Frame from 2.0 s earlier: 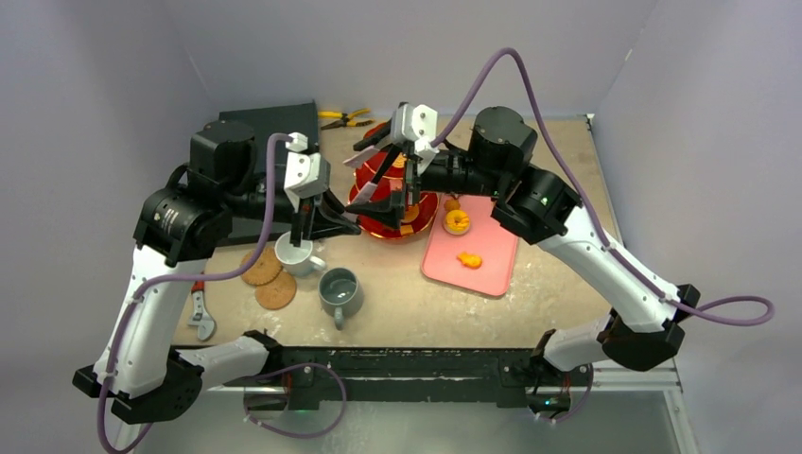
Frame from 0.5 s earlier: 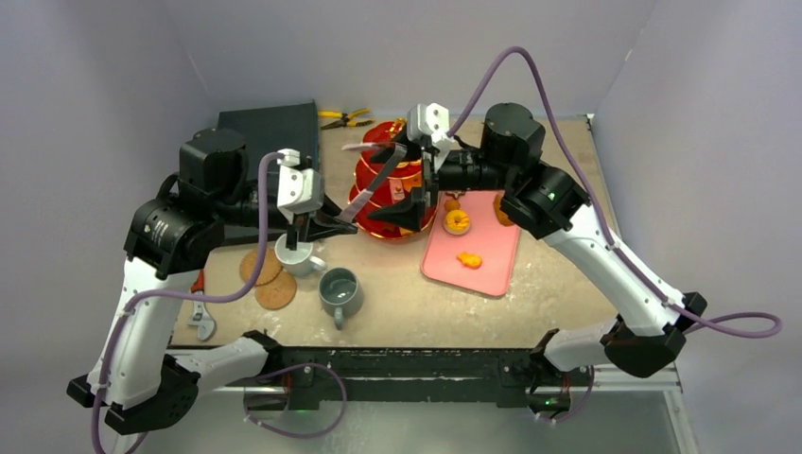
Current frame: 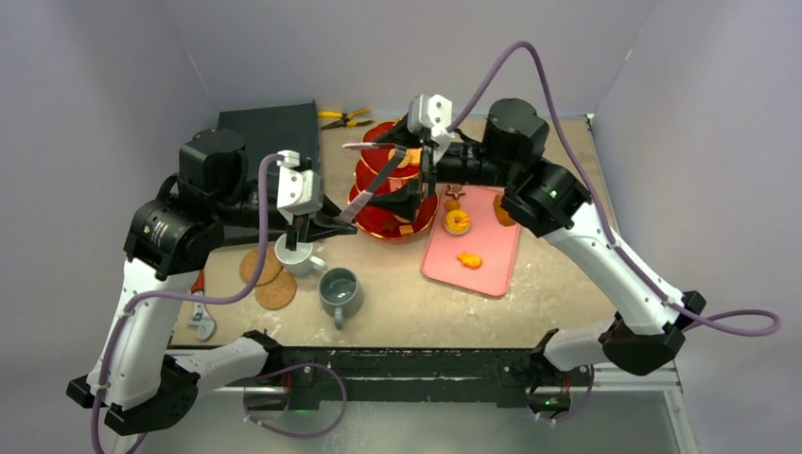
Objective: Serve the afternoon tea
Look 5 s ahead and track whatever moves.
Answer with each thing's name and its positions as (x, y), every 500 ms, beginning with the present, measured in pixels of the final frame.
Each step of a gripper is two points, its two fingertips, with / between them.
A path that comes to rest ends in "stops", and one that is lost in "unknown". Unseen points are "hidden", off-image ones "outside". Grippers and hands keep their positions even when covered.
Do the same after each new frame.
pink-tipped tongs: (378, 171) (378, 171) (376, 173) (372, 176) (373, 174) (375, 174) (385, 181) (398, 189) (424, 201) (455, 215) (466, 224)
robot's left gripper: (358, 223)/(358, 227) (358, 223)/(358, 227) (358, 224)/(358, 228) (358, 224)/(358, 228) (357, 224)/(357, 228) (356, 224)/(356, 228) (356, 223)/(357, 227) (338, 167)/(352, 207) (319, 135)/(346, 174) (326, 135)/(352, 169) (327, 136)/(351, 168)
robot's right gripper: (363, 197)/(370, 144) (370, 194)/(376, 137) (368, 200)/(369, 140) (367, 215)/(362, 154) (344, 212)/(343, 157) (343, 206)/(347, 149) (346, 208)/(349, 157) (371, 201)/(388, 168) (424, 203)/(453, 191) (447, 209)/(476, 206) (453, 212)/(481, 214)

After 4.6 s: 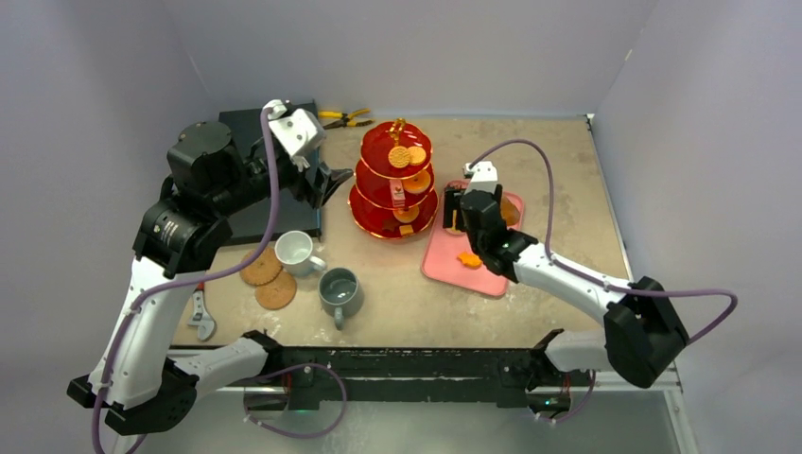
pink-tipped tongs: (457, 213) (469, 227) (476, 238) (475, 243) (474, 248) (477, 251) (473, 245) (480, 204) (484, 179) (475, 179) (465, 179)
orange fish-shaped pastry: (470, 260) (470, 260) (470, 260) (471, 262) (472, 263) (474, 263) (455, 268) stops
robot's left gripper: (327, 135)/(352, 169) (327, 136)/(351, 168) (328, 137)/(351, 168) (329, 137)/(352, 169) (330, 138)/(352, 169) (331, 140)/(353, 172) (332, 142)/(354, 174) (362, 180)/(376, 210) (425, 206)/(434, 234) (452, 195)/(457, 208) (440, 195)/(441, 202)
robot's right gripper: (449, 205)/(478, 203) (455, 219)/(483, 221) (462, 233)/(491, 240) (462, 240)/(491, 248) (461, 233)/(489, 241) (470, 239)/(493, 245) (480, 245)/(480, 245) (493, 202)/(493, 202) (501, 171)/(501, 171) (493, 170)/(493, 170) (462, 182)/(484, 174)

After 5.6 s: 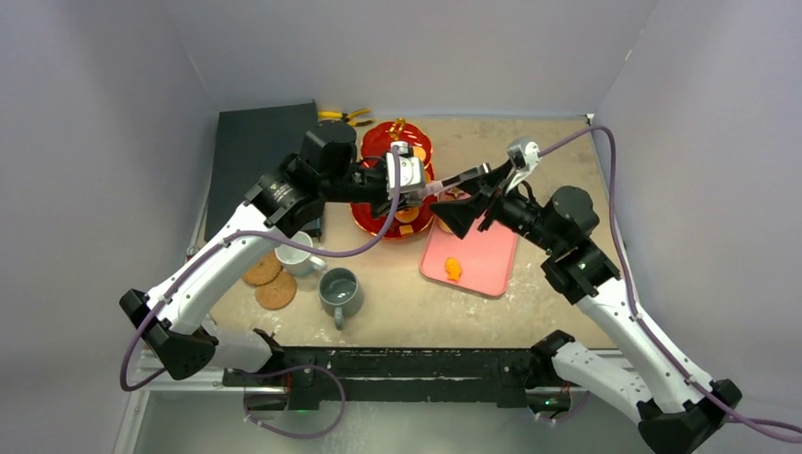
pink-tipped tongs: (456, 183) (452, 174) (451, 172) (454, 179) (456, 182) (456, 185) (454, 184) (450, 184) (449, 187) (459, 191) (481, 192)
robot's left gripper: (423, 193)/(424, 202) (423, 196)/(424, 204) (424, 201)/(424, 203) (425, 206)/(425, 209) (426, 213)/(425, 215) (422, 217)/(422, 219) (422, 214)/(421, 216) (421, 211)/(421, 213) (421, 210)/(421, 212) (417, 179)/(420, 215) (400, 228)/(408, 253)
robot's right gripper: (430, 203)/(453, 181) (428, 186)/(449, 169) (425, 194)/(450, 172) (447, 216)/(473, 178) (444, 216)/(469, 170) (429, 212)/(445, 162) (422, 211)/(436, 165) (423, 208)/(434, 167) (425, 202)/(434, 172) (438, 199)/(451, 177) (464, 202)/(487, 185)

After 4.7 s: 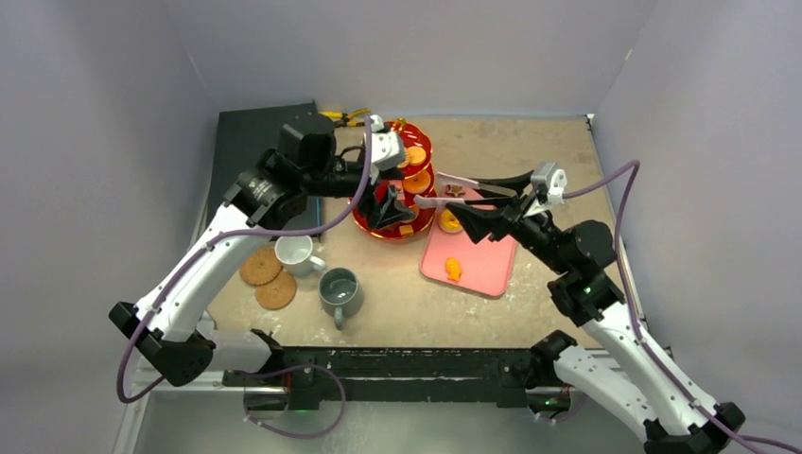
pink-tipped tongs: (469, 193) (492, 192) (504, 192) (504, 189) (504, 189) (506, 188) (506, 184) (506, 180) (484, 170) (463, 175) (455, 178)
pink tray: (472, 238) (472, 238) (472, 238) (472, 238) (472, 238) (474, 235) (473, 216) (472, 197) stops
yellow donut: (452, 219) (452, 219) (452, 219) (452, 219) (452, 219) (454, 218) (451, 203) (448, 188) stops
orange fish-shaped pastry: (452, 268) (452, 268) (452, 268) (452, 268) (454, 268) (455, 266) (460, 248) (465, 230) stops
small round brown cookie: hidden (451, 204) (451, 204) (451, 204) (451, 204) (452, 202) (446, 188) (440, 174) stops
robot's left gripper: (407, 179)/(415, 214) (405, 240)/(414, 260) (413, 248)/(421, 268) (423, 263)/(420, 286) (436, 262)/(430, 280) (435, 274)/(433, 278) (448, 249)/(448, 250) (445, 227)/(443, 258) (410, 190)/(412, 233) (315, 130)/(344, 165) (297, 124)/(330, 154)
robot's right gripper: (449, 200)/(466, 179) (474, 196)/(500, 184) (482, 190)/(511, 185) (484, 186)/(514, 184) (485, 186)/(515, 184) (487, 184)/(518, 182) (491, 180)/(522, 180) (493, 173)/(524, 173) (470, 163)/(499, 161) (451, 168)/(478, 163) (444, 174)/(469, 168)

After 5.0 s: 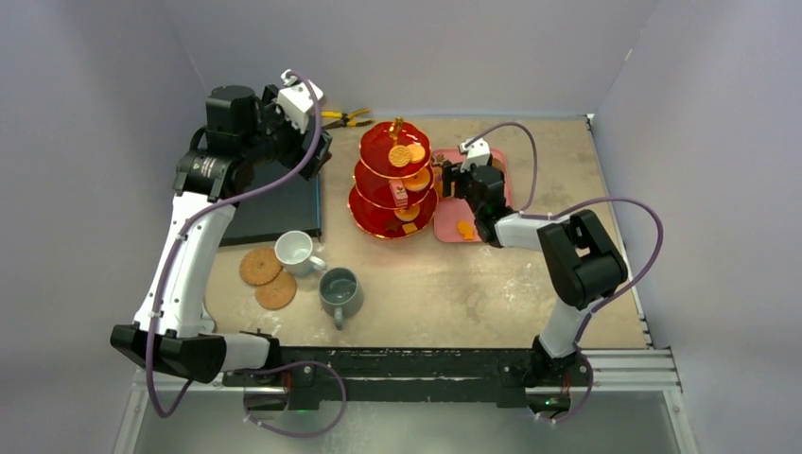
pink-tipped tongs: (455, 178) (454, 181) (458, 188) (460, 194) (458, 194) (444, 205) (444, 206) (448, 194) (452, 182) (456, 171) (452, 167)
yellow donut: (447, 187) (447, 188) (448, 193) (448, 196) (441, 193) (427, 206) stops
robot's right gripper: (443, 174)/(468, 168) (440, 176)/(460, 172) (444, 187)/(468, 184) (452, 189)/(464, 188) (438, 186)/(451, 183) (426, 196)/(444, 193) (425, 198)/(447, 193) (446, 183)/(469, 181) (450, 162)/(471, 161) (445, 167)/(464, 165) (441, 164)/(460, 162)

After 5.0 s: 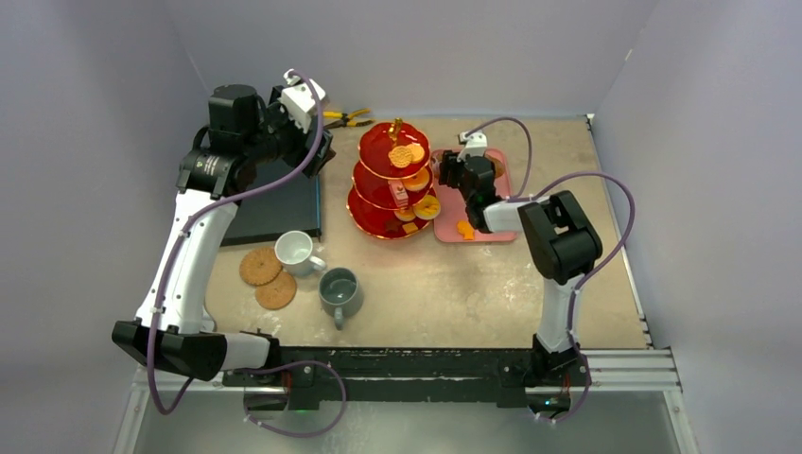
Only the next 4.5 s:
pink-tipped tongs: (452, 167) (451, 169) (456, 169) (457, 175) (451, 190) (424, 206) (404, 209) (397, 203) (400, 205) (435, 207)
small round brown cookie: hidden hidden hidden hidden (426, 192) (399, 207) (380, 208) (375, 200) stops
robot's right gripper: (441, 163)/(460, 162) (440, 165)/(454, 163) (441, 165)/(455, 163) (447, 164)/(461, 162) (438, 185)/(452, 182) (404, 208)/(418, 202) (388, 206)/(403, 202) (385, 197)/(399, 194) (381, 195)/(403, 191) (418, 207)/(438, 204)

